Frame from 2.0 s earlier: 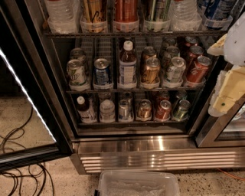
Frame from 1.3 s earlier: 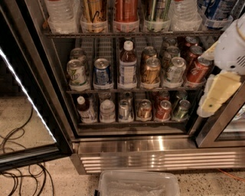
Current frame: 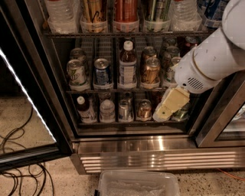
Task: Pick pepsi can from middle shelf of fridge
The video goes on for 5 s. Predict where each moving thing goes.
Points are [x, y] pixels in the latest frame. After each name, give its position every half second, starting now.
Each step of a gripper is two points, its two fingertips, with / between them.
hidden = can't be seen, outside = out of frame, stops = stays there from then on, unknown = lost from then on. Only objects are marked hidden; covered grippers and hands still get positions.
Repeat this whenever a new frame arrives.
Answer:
robot gripper: [155, 119]/[171, 68] [134, 120]/[158, 73] [112, 116]/[143, 74] [99, 113]/[133, 72] [91, 118]/[127, 76] [83, 124]/[120, 80] [82, 123]/[123, 77] [87, 123]/[128, 79] [91, 125]/[131, 86] [98, 115]/[144, 78] [96, 108]/[144, 74]

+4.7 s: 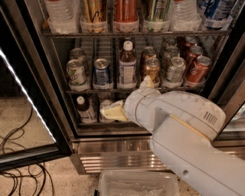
robot gripper: [101, 111]/[148, 76] [93, 107]/[143, 74] [85, 103]/[136, 70] [78, 97]/[130, 69] [76, 90]/[129, 73] [63, 101]/[114, 78] [63, 100]/[113, 76] [62, 98]/[111, 76] [60, 98]/[109, 75] [58, 97]/[106, 75] [62, 95]/[107, 74]

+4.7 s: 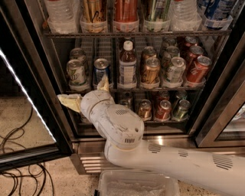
robot gripper: [58, 96]/[105, 75] [64, 94]/[109, 74] [69, 92]/[112, 73] [74, 90]/[115, 72] [77, 87]/[113, 72] [79, 83]/[112, 71] [82, 80]/[112, 70] [84, 77]/[113, 69] [86, 75]/[113, 68] [88, 73]/[112, 67] [89, 71]/[111, 65]

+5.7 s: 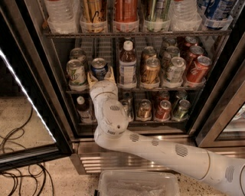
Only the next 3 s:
blue pepsi can: [100, 72] [99, 68] [97, 68] [95, 69] [93, 70] [90, 71] [87, 73]
robot gripper: [89, 72]/[111, 66] [87, 69]/[109, 63] [85, 69]/[108, 62] [82, 72]/[106, 63] [79, 75]/[104, 64] [76, 76]/[101, 65] [72, 77]/[98, 67]

